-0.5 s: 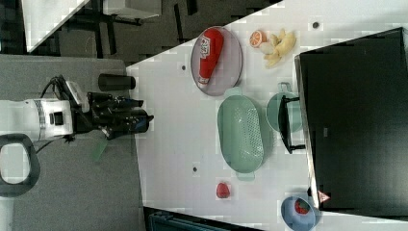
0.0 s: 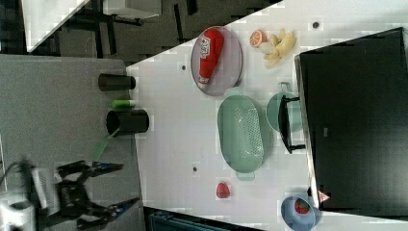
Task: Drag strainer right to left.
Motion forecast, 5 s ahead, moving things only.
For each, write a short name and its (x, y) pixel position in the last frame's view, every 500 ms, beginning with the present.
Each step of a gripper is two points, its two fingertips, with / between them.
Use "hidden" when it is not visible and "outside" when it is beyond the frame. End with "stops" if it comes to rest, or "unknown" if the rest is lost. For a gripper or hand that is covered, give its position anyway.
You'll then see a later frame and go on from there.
green oval strainer: (241, 134) (241, 134) (241, 134) (241, 134) (239, 136) (234, 137) (225, 140) (214, 141) (201, 140) (188, 139) (178, 140)
black robot gripper: (124, 166)/(139, 199) (157, 152)/(169, 183) (190, 137)/(198, 166) (222, 123)/(228, 149) (233, 127)/(237, 153) (235, 130)/(238, 156) (225, 133)/(228, 158) (211, 133)/(213, 157) (197, 132)/(198, 155) (185, 130)/(185, 152) (177, 133)/(178, 154)

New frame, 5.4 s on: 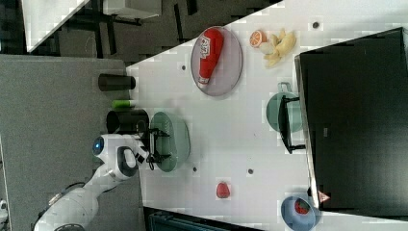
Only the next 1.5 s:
black robot gripper: (170, 135)/(171, 156) (152, 123)/(159, 144) (135, 111)/(147, 133) (119, 101)/(136, 123)

